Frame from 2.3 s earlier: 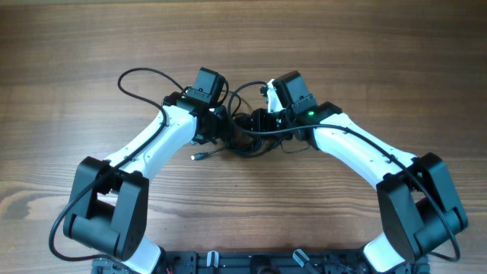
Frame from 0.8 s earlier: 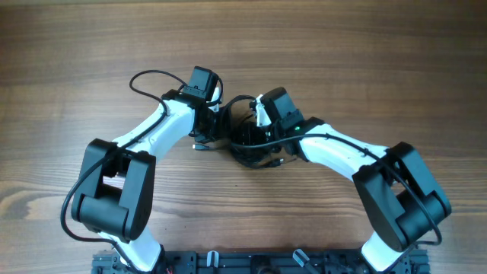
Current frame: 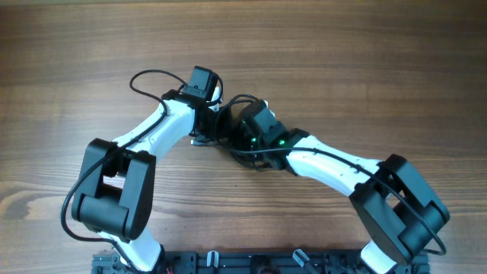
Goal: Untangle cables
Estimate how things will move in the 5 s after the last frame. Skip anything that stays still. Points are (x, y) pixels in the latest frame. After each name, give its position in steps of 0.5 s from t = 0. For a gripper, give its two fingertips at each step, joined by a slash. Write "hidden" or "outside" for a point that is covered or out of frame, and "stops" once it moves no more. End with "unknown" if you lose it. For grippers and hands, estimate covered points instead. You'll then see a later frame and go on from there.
coiled black cable bundle: (240, 140) (240, 139) (256, 126) (263, 121) (253, 130) (245, 137) (253, 139) (251, 138) (235, 133) (229, 126) (232, 124)
single black cable: (247, 133) (247, 132) (257, 112) (260, 104) (252, 114) (249, 126) (258, 129) (255, 129) (236, 122) (233, 111) (239, 106)
robot's left gripper: (231, 133)/(231, 133) (233, 132)/(233, 132) (233, 131)/(233, 131) (224, 129)/(224, 129) (218, 127)/(232, 121) (230, 131)/(232, 130) (233, 132)/(234, 132) (247, 136)/(247, 136) (213, 118)/(215, 117) (197, 134)/(216, 124) (228, 138)/(236, 129)
robot's right gripper: (233, 141)/(239, 144) (239, 138)/(243, 140) (242, 138)/(243, 138) (263, 128)/(264, 128) (244, 135)/(244, 135) (239, 139)/(239, 139) (248, 138)/(249, 138) (277, 141)/(277, 141) (244, 134)/(244, 134) (242, 131)/(242, 131) (248, 127)/(248, 127)

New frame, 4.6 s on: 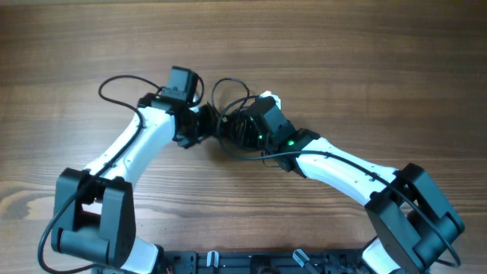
coiled black cable bundle: (228, 124) (233, 124) (233, 123) (234, 123) (237, 126) (234, 135) (212, 132) (231, 142) (232, 143) (234, 144) (234, 149)
single black cable: (234, 109) (240, 106) (242, 105) (245, 104) (247, 108) (245, 118) (229, 115) (243, 124) (244, 127) (245, 129) (246, 131)
robot's left gripper: (202, 137)/(220, 128) (231, 140)/(235, 134) (227, 148)/(234, 130) (234, 135)/(237, 123) (234, 128)/(234, 128) (221, 119)/(221, 119) (203, 115)/(203, 115) (221, 121)/(221, 121) stops
robot's right gripper: (244, 129)/(245, 129) (248, 128)/(248, 128) (247, 126)/(248, 126) (246, 124)/(247, 124) (246, 126)/(247, 126) (258, 138)/(258, 138) (240, 150)/(245, 146) (226, 135)/(230, 124) (236, 134)/(241, 116) (233, 139)/(239, 115) (236, 129)/(237, 127)

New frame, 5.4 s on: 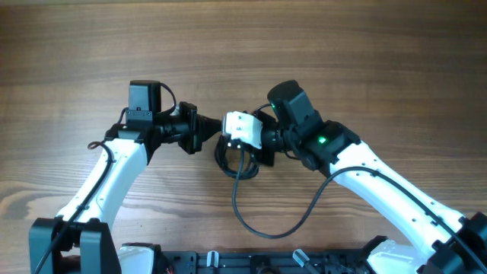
coiled black cable bundle: (235, 154) (217, 142) (224, 147) (223, 150) (221, 146) (225, 128) (235, 126) (231, 131) (226, 143) (226, 164) (226, 164)
single black cable: (247, 133) (234, 129) (238, 137) (238, 140) (234, 133) (236, 119) (251, 133) (252, 136) (249, 142) (252, 161) (252, 161)
robot's left gripper: (224, 124)/(224, 123) (207, 118)/(207, 118) (219, 124)/(219, 124) (216, 124)/(216, 123) (207, 122)/(207, 122) (208, 106)/(208, 106) (219, 110)/(219, 110) (208, 99)/(208, 99) (216, 105)/(216, 105) (203, 120)/(203, 120) (218, 125)/(218, 125)
robot's right gripper: (226, 147)/(226, 144) (228, 155)/(228, 149) (228, 147)/(232, 132) (221, 147)/(221, 147) (232, 132)/(232, 132) (234, 117)/(249, 103) (247, 95)/(265, 84) (256, 97)/(274, 91) (260, 105)/(276, 99) (248, 152)/(262, 147) (235, 179)/(241, 179)

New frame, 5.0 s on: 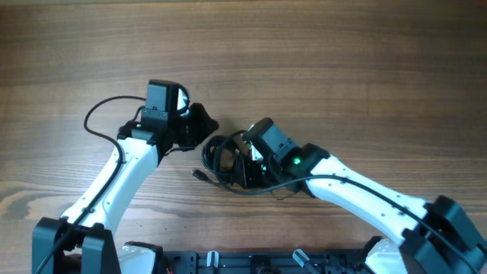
coiled black cable bundle: (226, 164) (226, 155) (227, 146) (228, 142) (235, 125) (220, 101) (215, 97) (213, 93) (211, 102) (208, 116) (210, 129)
single black cable: (252, 161) (252, 151) (252, 140) (253, 133) (250, 112) (234, 84) (228, 78) (228, 70) (228, 88) (229, 113) (228, 132)
robot's left gripper: (218, 125)/(218, 125) (222, 134)/(222, 134) (222, 134)/(222, 134) (221, 135)/(221, 135) (216, 137)/(216, 137) (193, 118)/(197, 101) (202, 106)/(201, 94) (214, 111)/(213, 105) (204, 117)/(204, 116) (190, 126)/(191, 125) (195, 135)/(196, 134)
robot's right gripper: (235, 179)/(241, 179) (247, 151)/(254, 152) (236, 146)/(247, 141) (241, 149)/(242, 149) (246, 107)/(246, 107) (228, 88)/(228, 88) (223, 86)/(223, 86) (221, 76)/(221, 76) (260, 87)/(260, 87) (267, 120)/(267, 120) (239, 126)/(250, 111)

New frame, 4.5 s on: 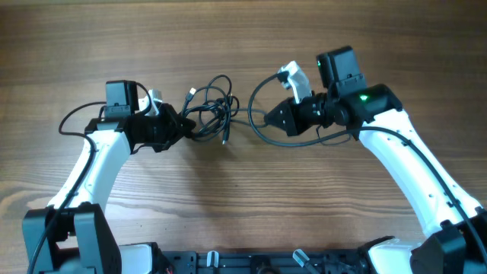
coiled black cable bundle: (208, 116) (210, 129) (210, 131) (209, 133) (213, 122) (228, 117) (231, 117) (223, 117) stops
single black cable: (229, 113) (228, 132) (226, 133) (225, 132) (236, 121) (250, 118) (249, 110) (241, 109) stops
robot's left gripper: (190, 126)/(191, 125) (195, 135)/(196, 134) (195, 138)/(196, 137) (191, 140)/(192, 140) (185, 142)/(187, 141) (220, 118)/(221, 118) (212, 118)/(213, 117) (207, 125)/(207, 125) stops
robot's right gripper: (267, 120)/(267, 120) (239, 126)/(250, 111) (226, 151)/(238, 141) (228, 137)/(228, 137) (271, 117)/(271, 117) (271, 142)/(271, 142) (265, 130)/(278, 128) (249, 119)/(257, 115) (236, 123)/(246, 114) (250, 115)/(262, 103) (249, 122)/(261, 113)

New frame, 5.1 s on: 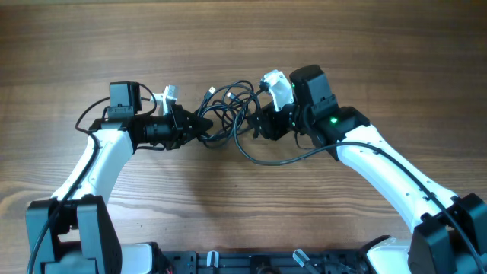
coiled black cable bundle: (223, 119) (223, 118) (218, 115) (213, 117) (212, 119) (226, 117) (234, 121) (244, 129) (267, 148) (283, 145) (290, 135)
single black cable: (243, 110) (244, 109) (263, 86) (274, 107) (282, 124) (283, 122) (287, 115) (270, 127) (253, 130) (311, 81) (390, 61)
robot's left gripper: (210, 125)/(211, 124) (209, 125)/(209, 124) (203, 130)/(204, 129) (200, 131)/(201, 130) (190, 133)/(191, 132) (211, 127)/(212, 126) (223, 130)/(224, 129) (225, 124)/(227, 122) (203, 123)/(220, 104) (194, 144)/(214, 126) (196, 149)/(216, 132)
robot's right gripper: (248, 120)/(260, 112) (254, 108)/(254, 108) (302, 87)/(302, 86) (351, 99)/(351, 96) (335, 88)/(337, 88) (233, 130)/(255, 119) (237, 119)/(238, 119) (246, 110)/(246, 110) (251, 130)/(251, 130) (351, 6)/(352, 6) (447, 75)/(447, 75)

